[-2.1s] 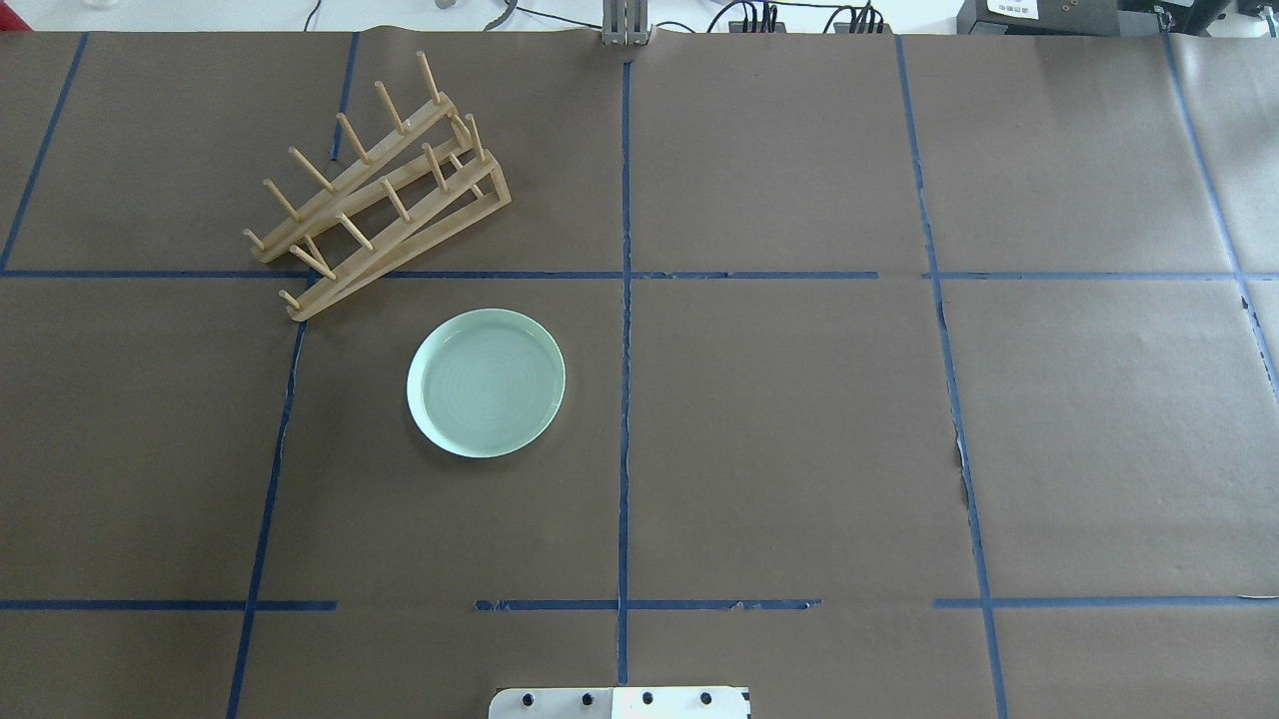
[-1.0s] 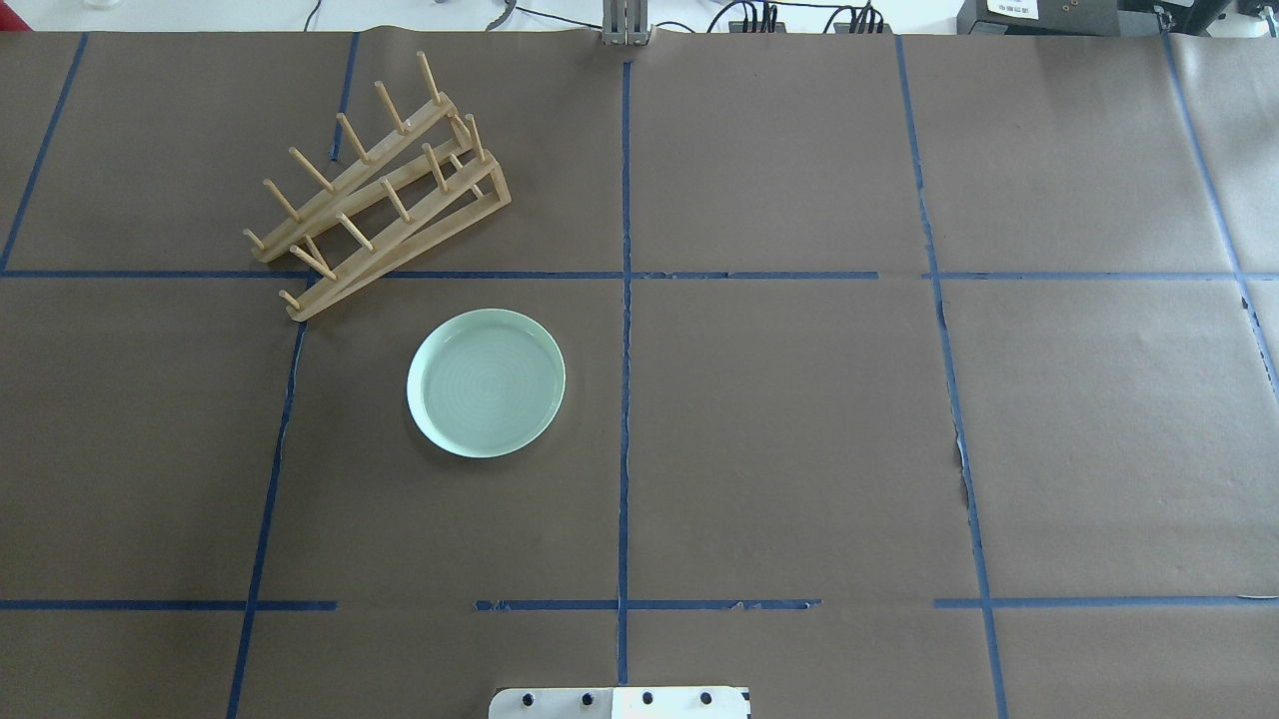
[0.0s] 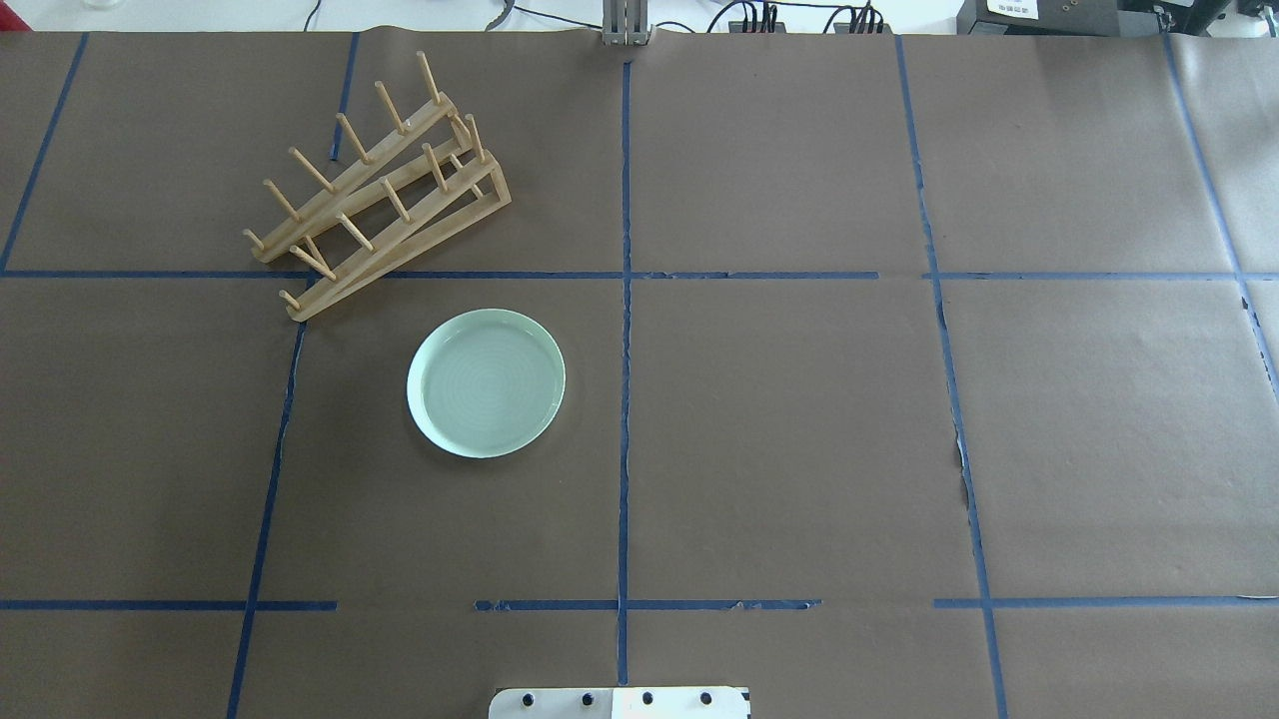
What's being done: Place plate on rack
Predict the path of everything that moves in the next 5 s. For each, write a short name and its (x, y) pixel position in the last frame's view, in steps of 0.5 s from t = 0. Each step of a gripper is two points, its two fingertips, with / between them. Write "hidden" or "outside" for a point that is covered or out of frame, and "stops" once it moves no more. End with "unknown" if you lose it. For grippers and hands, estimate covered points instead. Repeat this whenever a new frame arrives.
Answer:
pale green plate: (486, 382) (486, 382) (486, 382) (486, 382) (486, 382) (486, 382) (483, 347) (478, 288) (460, 163) (446, 71) (427, 41)
robot's left gripper: outside (95, 263)/(174, 247) (361, 309)/(443, 287) (486, 328)/(560, 311) (514, 353)/(579, 336) (535, 352)/(565, 344) (544, 347)/(547, 346) (538, 246)/(540, 245) (501, 74)/(503, 72) outside outside

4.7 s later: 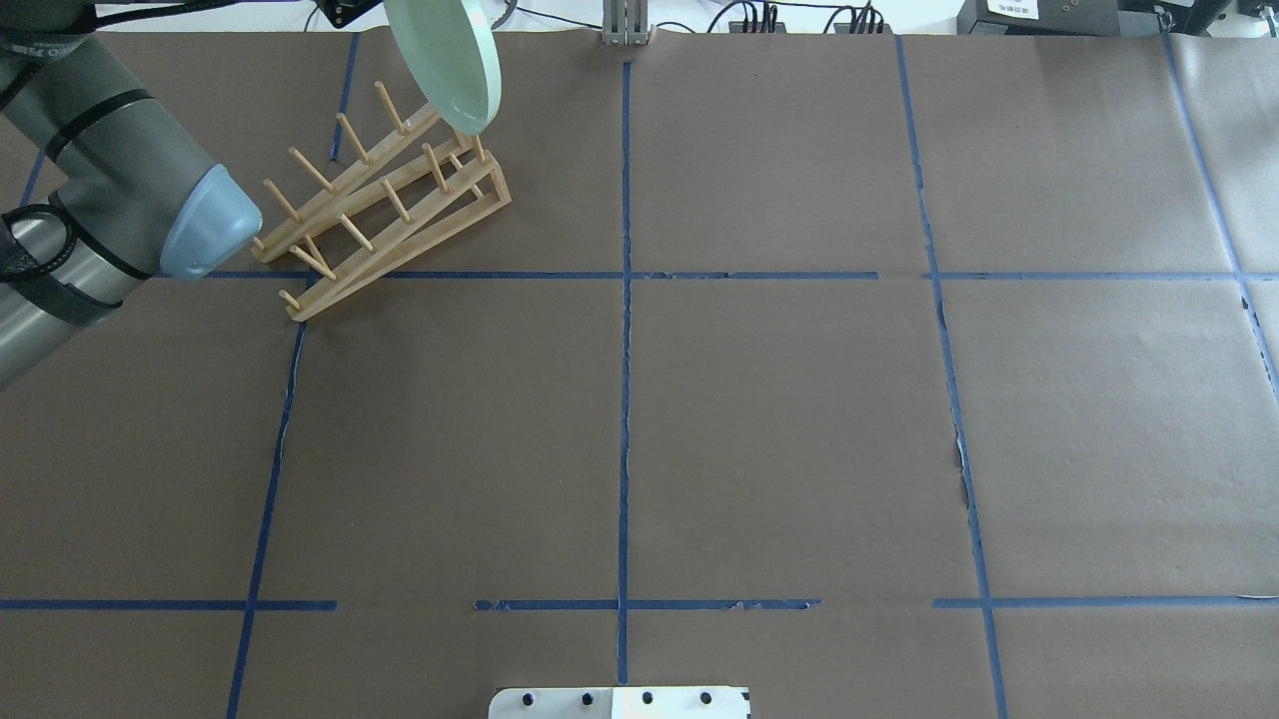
pale green plate: (440, 40) (418, 41) (402, 48) (411, 69) (418, 87) (421, 97) (426, 101) stops
robot's left gripper: outside outside outside (404, 6)/(405, 4) (415, 33)/(415, 31) (420, 47)/(421, 45) (420, 62)/(430, 41) (369, 61)/(406, 3) (174, 56)/(247, 33) outside/(12, 101) outside

